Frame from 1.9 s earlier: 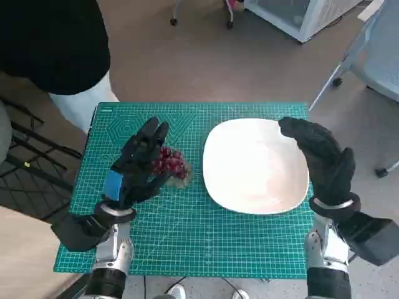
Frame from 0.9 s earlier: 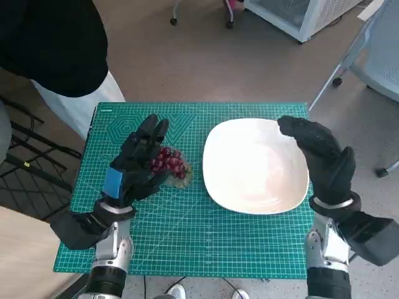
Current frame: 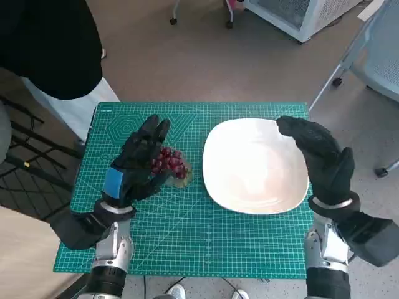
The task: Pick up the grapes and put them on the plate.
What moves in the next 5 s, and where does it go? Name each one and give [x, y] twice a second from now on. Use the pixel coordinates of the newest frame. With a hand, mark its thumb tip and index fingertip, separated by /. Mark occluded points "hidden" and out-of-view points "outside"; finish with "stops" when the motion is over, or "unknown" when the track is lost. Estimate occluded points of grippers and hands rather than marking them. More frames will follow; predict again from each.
left black-gloved robot hand: [171, 171]/[167, 120] [170, 172]/[168, 120] [165, 175]/[164, 117] [157, 179]/[157, 112] [160, 189]/[164, 122] [164, 190]/[170, 127] [168, 185]/[176, 128] [170, 183]/[177, 136] [171, 183]/[179, 138] stops

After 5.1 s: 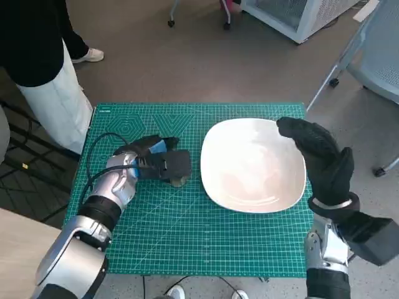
bunch of red grapes: [160, 164] [159, 163] [159, 163] [158, 162] [158, 162] [157, 162] [153, 150] [148, 141] [158, 139] [171, 138] [221, 136]
left black-gloved robot hand: [171, 182]/[179, 140] [170, 178]/[179, 143] [168, 175]/[177, 147] [167, 174]/[176, 149] [167, 174]/[176, 149] [166, 174]/[175, 150] [162, 163]/[175, 138] [157, 158]/[174, 131] [166, 156]/[184, 129] [180, 156]/[198, 128] [228, 153]/[249, 126]
right black-gloved robot hand: [348, 148]/[277, 121] [347, 148]/[277, 120] [347, 148]/[277, 121] [348, 147]/[278, 120] [349, 147]/[278, 120] [348, 147]/[278, 120] [346, 145]/[276, 118] [346, 144]/[276, 118] [347, 144]/[277, 118] [349, 143]/[279, 116] [361, 146]/[287, 117]

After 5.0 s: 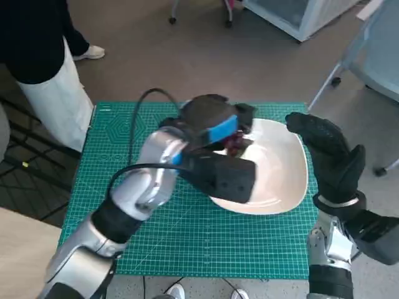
bunch of red grapes: [221, 136] [248, 138] [249, 141] [251, 141] [249, 145] [253, 160] [257, 175] [259, 184] stops
left black-gloved robot hand: [228, 153]/[249, 126] [254, 156]/[280, 129] [256, 158]/[281, 132] [257, 158]/[282, 132] [258, 165]/[289, 133] [253, 161]/[283, 122] [248, 158]/[278, 111] [232, 154]/[255, 102] [201, 150]/[207, 97] [175, 148]/[165, 93] [173, 154]/[161, 99]
right black-gloved robot hand: [361, 146]/[287, 117] [372, 151]/[295, 119] [375, 154]/[300, 120] [372, 153]/[298, 120] [370, 153]/[296, 121] [369, 153]/[296, 121] [368, 153]/[295, 121] [366, 152]/[294, 120] [364, 150]/[292, 119] [362, 148]/[289, 118] [361, 148]/[288, 118]

